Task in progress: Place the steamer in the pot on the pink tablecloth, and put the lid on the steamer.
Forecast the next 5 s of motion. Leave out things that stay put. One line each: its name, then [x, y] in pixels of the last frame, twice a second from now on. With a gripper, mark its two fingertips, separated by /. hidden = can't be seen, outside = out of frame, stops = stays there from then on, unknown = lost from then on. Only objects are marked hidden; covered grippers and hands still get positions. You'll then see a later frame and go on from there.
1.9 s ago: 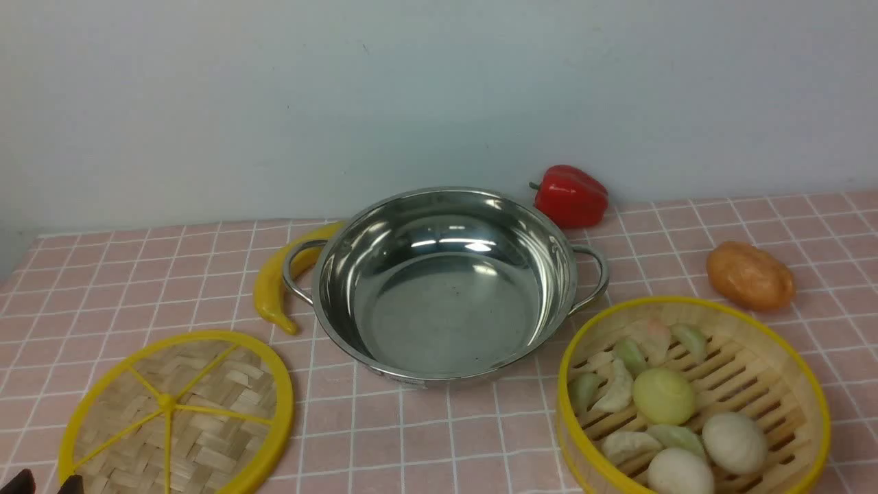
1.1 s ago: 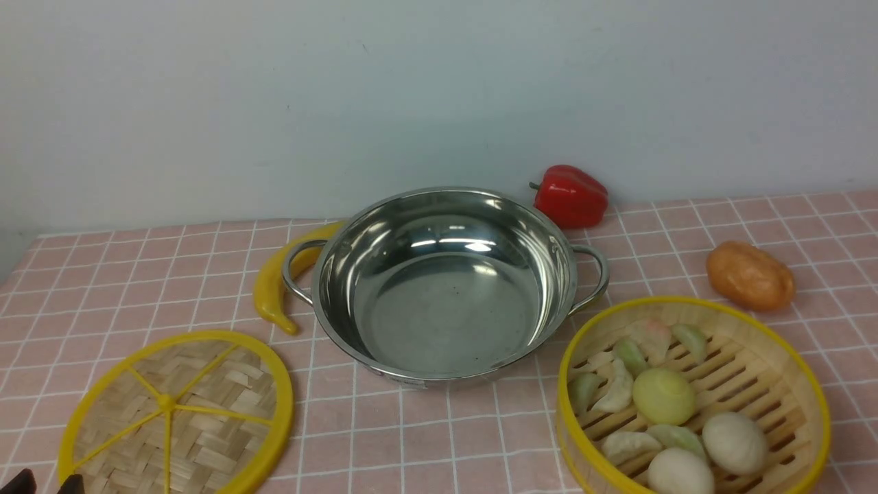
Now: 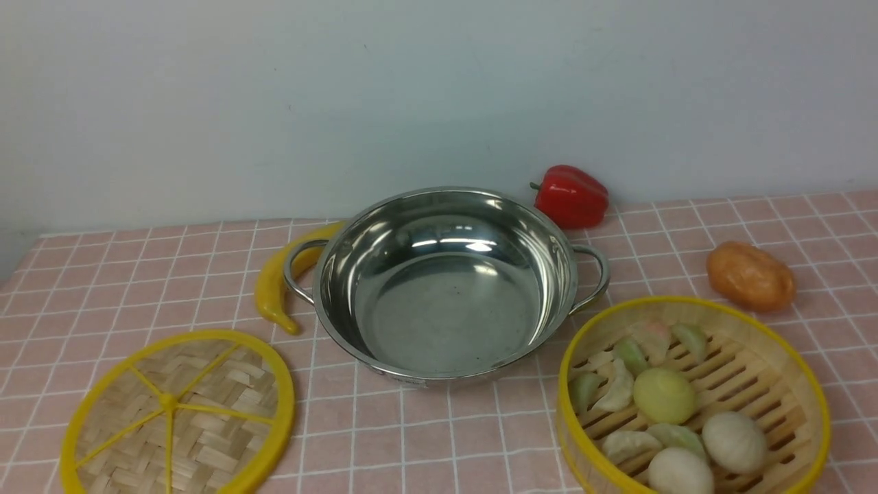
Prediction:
bamboo steamer with buns and dumplings: [693, 403] [693, 403] [693, 403] [693, 403] [721, 430] [710, 358] [579, 284] [435, 270] [443, 281] stops
robot's left gripper: outside outside/[25, 384] [50, 454]/[90, 450] [58, 440]/[97, 436] [58, 440]/[97, 435] [58, 440]/[97, 435] [59, 439]/[97, 435] [60, 435]/[99, 431] [61, 431]/[100, 427] [81, 381]/[118, 378] [155, 405]/[185, 403]
robot's right gripper: outside outside [835, 372]/[868, 375] [797, 381]/[827, 383] [839, 429]/[848, 429] outside [561, 182]/[568, 181] [521, 234]/[527, 232] [527, 249]/[533, 247] [506, 248]/[546, 237] [537, 6]/outside

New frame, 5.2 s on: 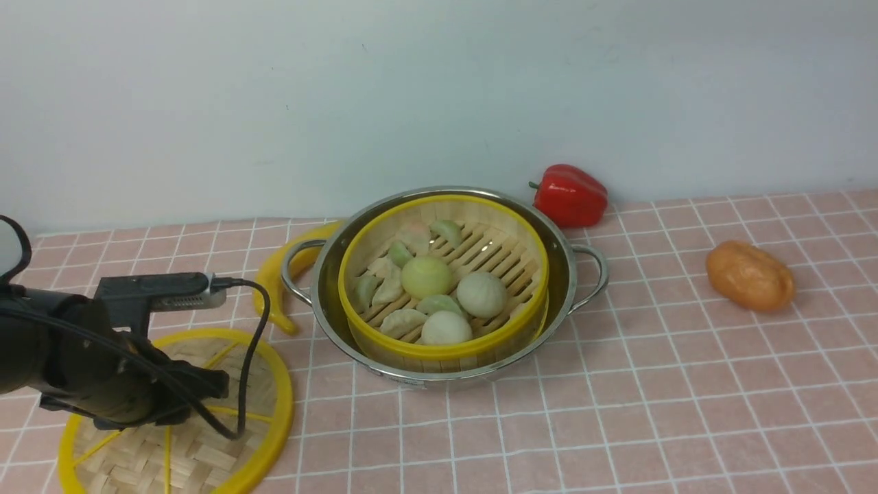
woven lid with yellow rim: [176, 420] [177, 416] [177, 416] [177, 416] [176, 416] [175, 418] [150, 424] [105, 354] [292, 288] [425, 256] [430, 266]
robot's left gripper: [166, 412]/[195, 410] [167, 410]/[196, 407] [167, 410]/[196, 407] [156, 388]/[186, 385] [155, 402]/[185, 400] [163, 394]/[178, 393] [142, 404]/[158, 404] [84, 305]/[102, 305] [325, 198]/[340, 201] [420, 207]/[433, 212] [431, 214]/[444, 219]

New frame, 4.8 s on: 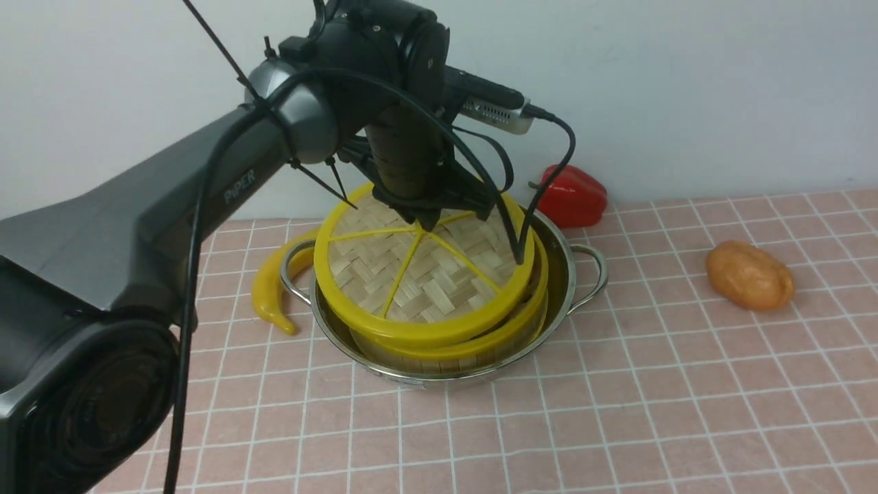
woven lid with yellow rim: [424, 262] [439, 272] [439, 274] [439, 276] [439, 276] [441, 276] [443, 275] [443, 273] stops
robot's left gripper: [424, 218]/[437, 223] [437, 226]/[449, 231] [433, 229]/[446, 234] [436, 228]/[449, 233] [438, 229]/[450, 234] [440, 229]/[452, 233] [444, 229]/[457, 233] [442, 232]/[455, 237] [394, 153]/[453, 178] [336, 38]/[397, 56] [246, 338]/[246, 338]

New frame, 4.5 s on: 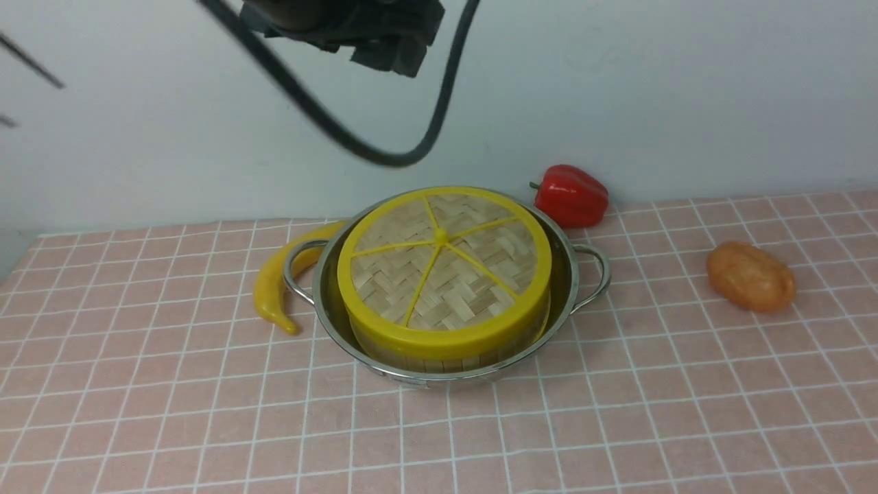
robot's left gripper: [336, 38]/[397, 56] [246, 338]/[246, 338] [193, 365]/[193, 365] [31, 302]/[35, 303] outside outside outside outside stops

